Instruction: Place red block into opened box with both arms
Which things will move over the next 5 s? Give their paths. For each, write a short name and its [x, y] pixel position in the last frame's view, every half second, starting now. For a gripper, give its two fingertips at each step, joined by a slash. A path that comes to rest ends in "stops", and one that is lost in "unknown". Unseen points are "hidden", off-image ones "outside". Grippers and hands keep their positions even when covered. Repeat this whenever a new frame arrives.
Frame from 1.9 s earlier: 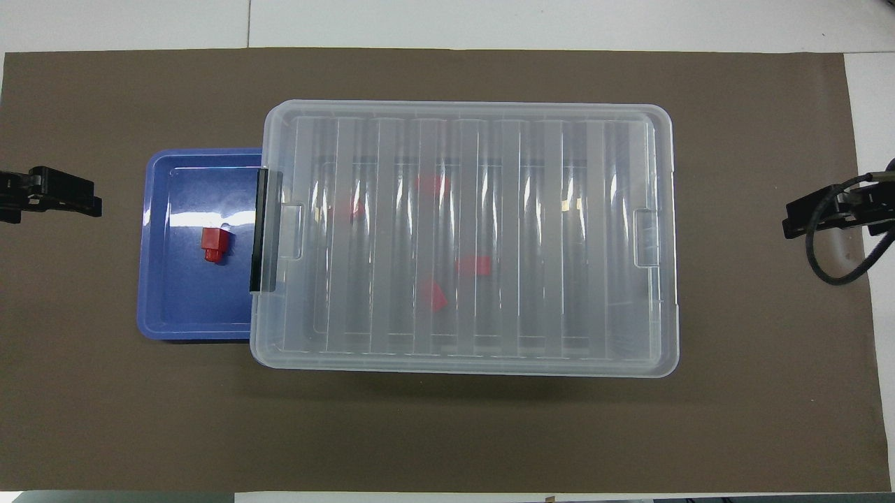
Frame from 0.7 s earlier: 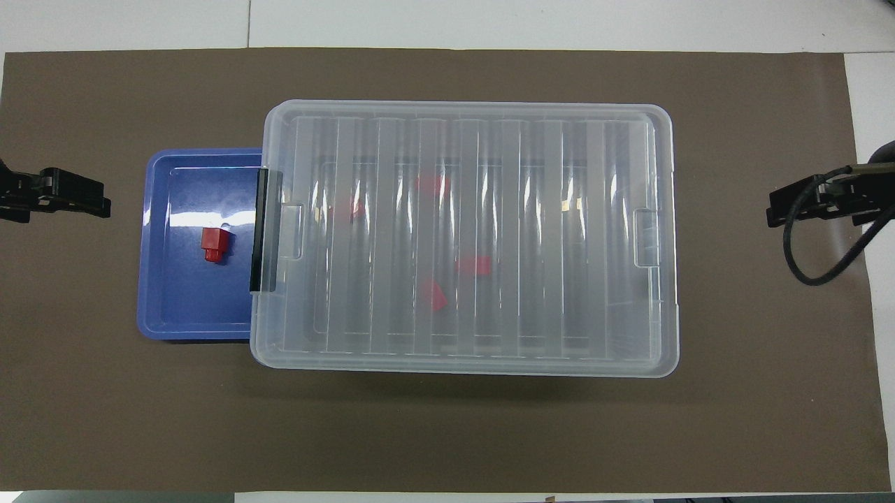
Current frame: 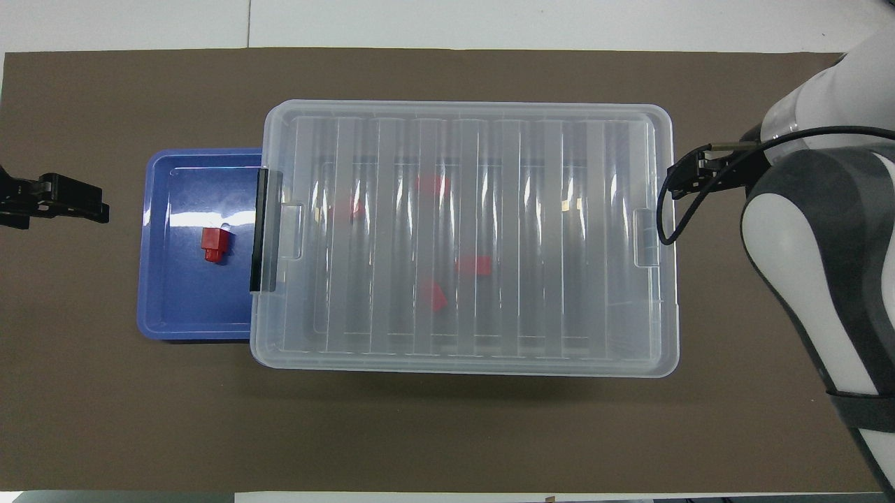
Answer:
red block: [214, 245] [214, 245] [214, 245] [214, 245] [214, 245] [197, 237] [170, 231] [195, 236] [254, 246] [308, 256] [348, 268]
clear ribbed plastic lid: [467, 238] [467, 238] [467, 238] [467, 238] [486, 236] [501, 235] [515, 235] [532, 235] [553, 236] [572, 237] [588, 238]
robot's left gripper: [101, 209]/[27, 216] [153, 213]/[89, 219] [196, 212]/[143, 217] [227, 228]/[180, 231] [218, 232]/[201, 235] [209, 223]/[190, 225] [167, 212]/[145, 215] [195, 218]/[172, 221] [261, 228]/[238, 231] [318, 234]/[297, 238] [357, 252]/[337, 256]
robot's right gripper: [741, 191]/[674, 191] [706, 208]/[645, 209] [706, 227]/[646, 228] [721, 234]/[661, 235] [738, 230]/[679, 234] [754, 223]/[695, 230] [771, 220]/[712, 229] [783, 218]/[725, 228] [803, 216]/[745, 227] [824, 216]/[766, 229] [836, 217]/[778, 231]

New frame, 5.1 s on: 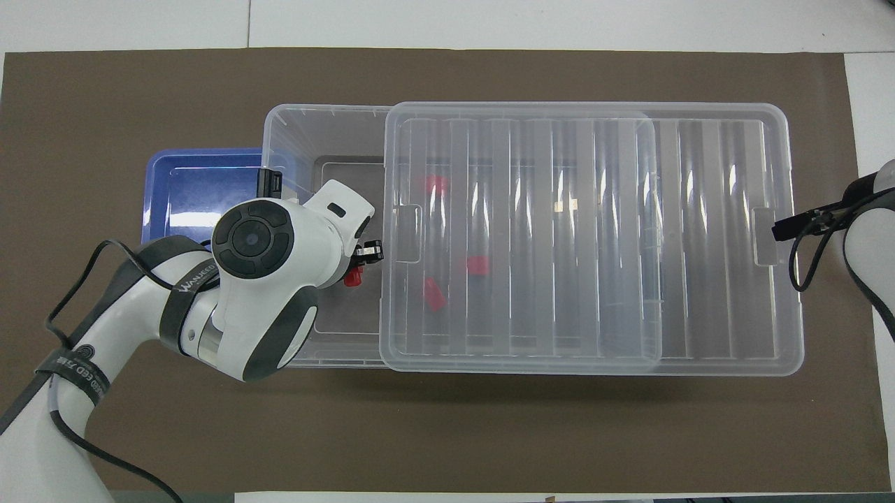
clear ribbed plastic lid: [590, 238] [594, 238] [594, 238] [594, 238] [594, 238] [594, 238] [594, 238] [594, 238] [578, 238] [548, 238] [518, 237]
robot's left gripper: [358, 253]/[338, 257] [365, 266]/[346, 269] [375, 263]/[342, 269] [361, 253]/[307, 265] [290, 262]/[227, 274] [177, 212]/[110, 223] [84, 179]/[11, 190] [82, 189]/[8, 200] [93, 194]/[19, 203] stops
robot's right gripper: [837, 218]/[780, 231] [842, 219]/[784, 232] [842, 219]/[785, 233] [843, 218]/[785, 232] [860, 209]/[800, 224] [893, 193]/[832, 209] [870, 213]/[855, 217] [807, 218]/[806, 218] [778, 223]/[777, 223] [747, 221]/[746, 221] [719, 222]/[719, 222]

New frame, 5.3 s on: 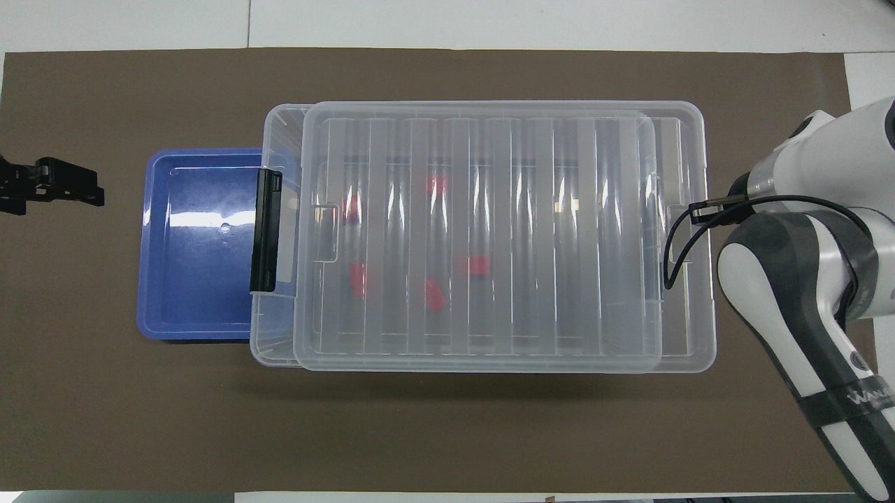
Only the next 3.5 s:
clear ribbed plastic lid: [503, 236] [491, 236] [476, 236] stops
robot's right gripper: [711, 220]/[710, 220] [696, 219]/[695, 219] [682, 220]/[681, 220] [682, 223]/[682, 223] [704, 226]/[701, 226] [794, 217]/[749, 218] [873, 222]/[788, 225] [885, 218]/[800, 221]

